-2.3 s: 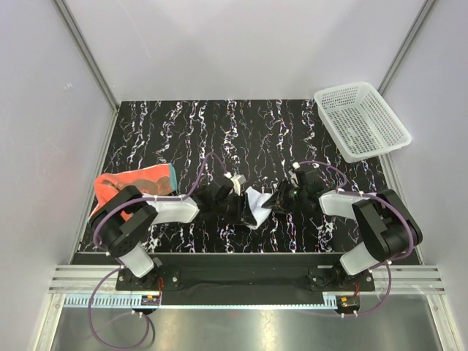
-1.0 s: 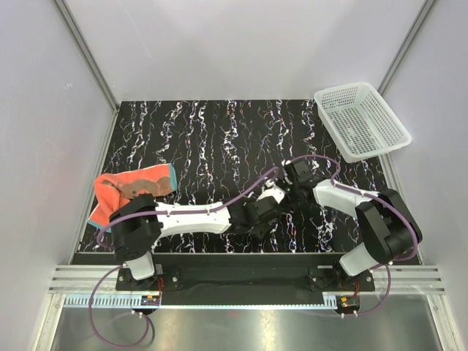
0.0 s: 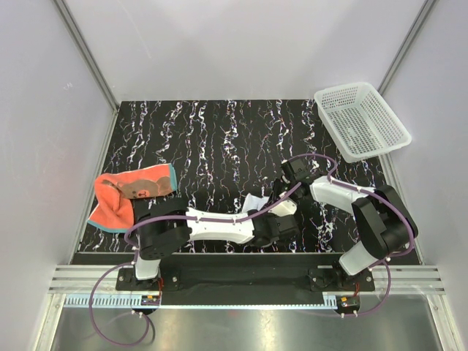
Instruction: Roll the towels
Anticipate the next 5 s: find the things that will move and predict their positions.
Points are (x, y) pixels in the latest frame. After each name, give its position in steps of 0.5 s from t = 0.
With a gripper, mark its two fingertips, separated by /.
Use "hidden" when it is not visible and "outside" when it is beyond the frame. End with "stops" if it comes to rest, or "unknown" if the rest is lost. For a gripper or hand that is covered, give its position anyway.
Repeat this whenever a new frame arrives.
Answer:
pale blue towel: (257, 212) (256, 214) (254, 216) (253, 218) (254, 219) (255, 221) (260, 221) (271, 221) (270, 221) (268, 221) (264, 219)
robot's left gripper: (257, 224)/(265, 230) (257, 227)/(258, 228) (255, 229)/(256, 229) (259, 231)/(260, 231) (258, 232)/(259, 232) (258, 232)/(259, 231) (257, 229)/(269, 230) (253, 220)/(269, 227) (264, 226)/(279, 237) (269, 232)/(271, 234) (262, 232)/(264, 233)
robot's right gripper: (264, 211)/(268, 213) (261, 211)/(272, 215) (258, 185)/(273, 190) (258, 206)/(270, 212) (255, 211)/(265, 217) (257, 216)/(266, 221) (264, 217)/(267, 218) (278, 218)/(282, 219) (277, 219)/(281, 220) (273, 218)/(285, 221) (272, 192)/(293, 200)

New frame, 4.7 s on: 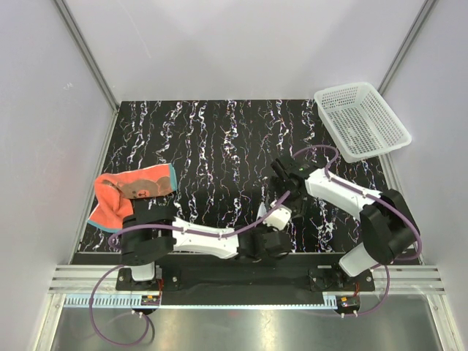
pale blue towel: (267, 221) (262, 217) (257, 214) (255, 213) (254, 211) (253, 211) (252, 203) (299, 145) (340, 98) (345, 101) (345, 106)
robot's left gripper: (265, 233)/(267, 234) (257, 229)/(259, 229) (253, 226)/(254, 226) (249, 223)/(250, 223) (248, 222)/(249, 222) (248, 222)/(249, 222) (239, 220)/(249, 218) (199, 204)/(214, 206) (161, 196)/(183, 196) (146, 199)/(170, 198) (144, 198)/(169, 196)
robot's right gripper: (269, 210)/(290, 216) (273, 190)/(292, 199) (264, 208)/(278, 217) (258, 209)/(270, 217) (251, 208)/(262, 215) (250, 212)/(254, 214) (248, 202)/(252, 204) (298, 112)/(301, 115) (339, 99)/(341, 103) (345, 96)/(346, 100) (342, 104)/(347, 115)

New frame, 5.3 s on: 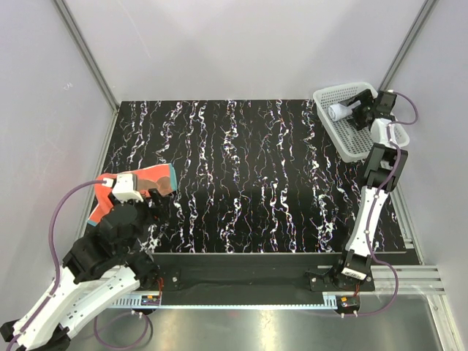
orange bear towel: (127, 193) (127, 193) (127, 193) (127, 193) (127, 193) (127, 193) (127, 193) (140, 196) (184, 206) (198, 209) (198, 209)
robot's right gripper: (341, 104)/(348, 120) (339, 112)/(346, 129) (346, 102)/(355, 120) (302, 87)/(318, 101) (194, 164)/(212, 167) (172, 180)/(189, 182) (166, 184)/(176, 185) (184, 192)/(184, 192) (256, 208)/(258, 208) (269, 199)/(279, 200) (253, 189)/(262, 190)

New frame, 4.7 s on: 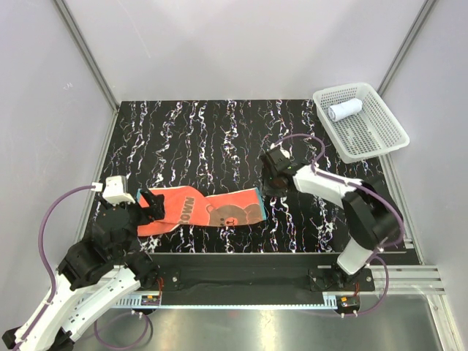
orange bear towel: (198, 209) (198, 209) (199, 208) (211, 205) (238, 200) (239, 200) (239, 200) (239, 200) (239, 200) (238, 177) (238, 200)
robot's left gripper: (137, 198)/(162, 194) (136, 198)/(162, 194) (136, 198)/(162, 194) (137, 198)/(164, 194) (161, 194)/(188, 192) (169, 194)/(190, 188) (178, 186)/(194, 180) (183, 180)/(194, 176) (189, 177)/(189, 177) (178, 152)/(178, 152) (150, 163)/(150, 163)
robot's right gripper: (262, 194)/(271, 195) (253, 188)/(259, 189) (256, 188)/(256, 188) (275, 176)/(275, 176) (309, 180)/(309, 180) (307, 186)/(307, 186) (300, 188)/(300, 188) (298, 189)/(298, 189) (298, 188)/(298, 188) (307, 168)/(307, 168) (334, 160)/(334, 160)

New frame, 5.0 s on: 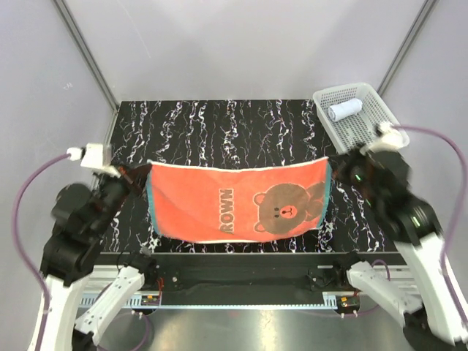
orange bear towel: (238, 202) (236, 201) (234, 187) (233, 181) stops
robot's left gripper: (151, 162)/(151, 162) (178, 172)/(178, 172) (175, 157)/(175, 157) (163, 154)/(181, 151) (156, 191)/(174, 183) (162, 219)/(172, 209) (164, 216)/(171, 209) (169, 211)/(169, 211) stops
robot's right gripper: (330, 158)/(330, 158) (294, 165)/(294, 165) (289, 145)/(289, 145) (285, 142)/(302, 147) (300, 152)/(318, 159) (298, 171)/(315, 179) (298, 171)/(314, 179) (298, 178)/(314, 185) (296, 198)/(307, 203) (299, 201)/(303, 203) (301, 202)/(301, 202)

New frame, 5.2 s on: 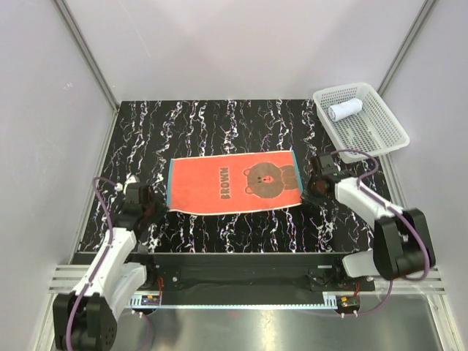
orange bear towel: (234, 183) (238, 187) (239, 178) (239, 170) (239, 165) (242, 180) (245, 196) stops
robot's left gripper: (167, 208)/(167, 208) (167, 205)/(167, 205) (173, 180)/(173, 180) (175, 169)/(175, 169) (172, 170)/(172, 170) (165, 189)/(165, 189) (170, 199)/(170, 199) (173, 181)/(173, 181) (175, 179)/(175, 179) (176, 179)/(176, 179) (177, 176)/(178, 175)
robot's right gripper: (303, 202)/(303, 202) (310, 203)/(310, 203) (307, 175)/(307, 175) (307, 155)/(307, 155) (307, 149)/(307, 149) (319, 188)/(319, 188) (315, 200)/(315, 200) (311, 189)/(311, 189) (314, 182)/(314, 182) stops

